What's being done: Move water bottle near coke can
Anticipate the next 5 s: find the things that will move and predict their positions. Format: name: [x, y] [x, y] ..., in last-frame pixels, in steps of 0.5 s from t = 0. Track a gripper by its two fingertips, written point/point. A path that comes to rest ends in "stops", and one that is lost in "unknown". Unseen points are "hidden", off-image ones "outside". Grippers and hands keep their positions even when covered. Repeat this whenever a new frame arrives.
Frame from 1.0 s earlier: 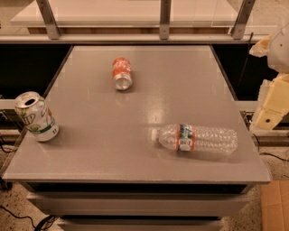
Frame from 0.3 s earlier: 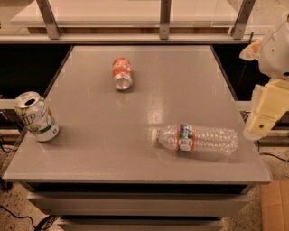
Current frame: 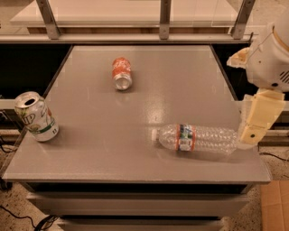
clear plastic water bottle: [196, 139] [196, 139] [196, 139] [196, 139] [196, 139] [194, 134] [194, 131] [194, 130] [187, 123] [172, 112] [159, 102]
robot gripper: [244, 145]/[228, 64] [231, 160]/[211, 79] [216, 169]/[194, 91] [203, 171]/[181, 100] [194, 167]/[176, 109] [189, 152]/[180, 120] [188, 145]/[182, 122] [188, 144]/[182, 122] [182, 137]/[176, 115] [168, 126]/[162, 105] [155, 115]/[150, 96]

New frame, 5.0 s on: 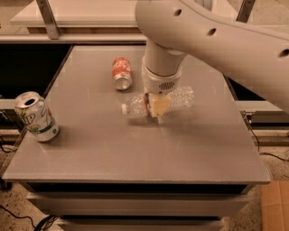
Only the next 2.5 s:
clear plastic water bottle: [159, 102] [152, 92] [146, 83] [142, 76] stops
robot gripper: [155, 115]/[150, 96] [148, 104]/[144, 86] [143, 95]/[139, 77] [139, 88]/[136, 72] stops

